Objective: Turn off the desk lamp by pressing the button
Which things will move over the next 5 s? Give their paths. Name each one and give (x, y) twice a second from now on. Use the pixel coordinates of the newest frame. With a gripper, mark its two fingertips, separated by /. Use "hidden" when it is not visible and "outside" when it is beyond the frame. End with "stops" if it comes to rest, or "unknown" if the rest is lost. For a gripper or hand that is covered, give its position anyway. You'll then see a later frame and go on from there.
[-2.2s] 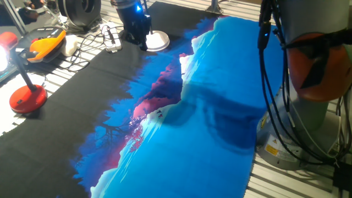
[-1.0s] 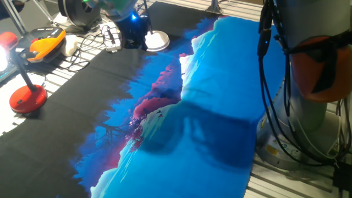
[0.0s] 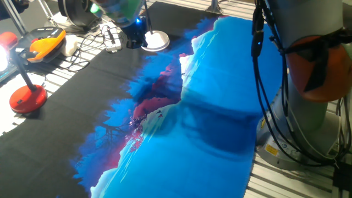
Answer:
gripper: (145, 45)/(145, 45) (148, 40)/(148, 40) (149, 40)/(149, 40) (149, 40)/(149, 40) (149, 44)/(149, 44) (150, 43)/(150, 43) (150, 43)/(150, 43) (150, 43)/(150, 43) (151, 43)/(151, 43) (153, 43)/(153, 43) (156, 41)/(156, 41)

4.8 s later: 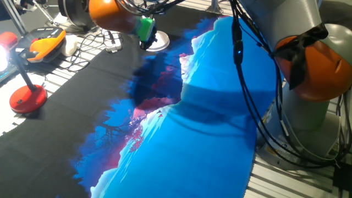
gripper: (155, 41)/(155, 41) (157, 41)/(157, 41) (158, 39)/(158, 39) (158, 39)/(158, 39) (158, 40)/(158, 40) (158, 41)/(158, 41) (157, 39)/(157, 39) (157, 44)/(157, 44) (156, 50)/(156, 50) stops

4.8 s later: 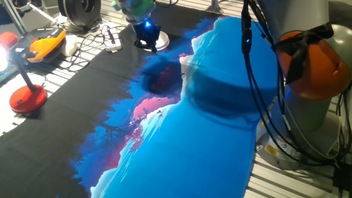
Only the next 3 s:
gripper: (154, 51)/(154, 51) (155, 51)/(155, 51) (154, 51)/(154, 51) (156, 48)/(156, 48) (157, 45)/(157, 45) stops

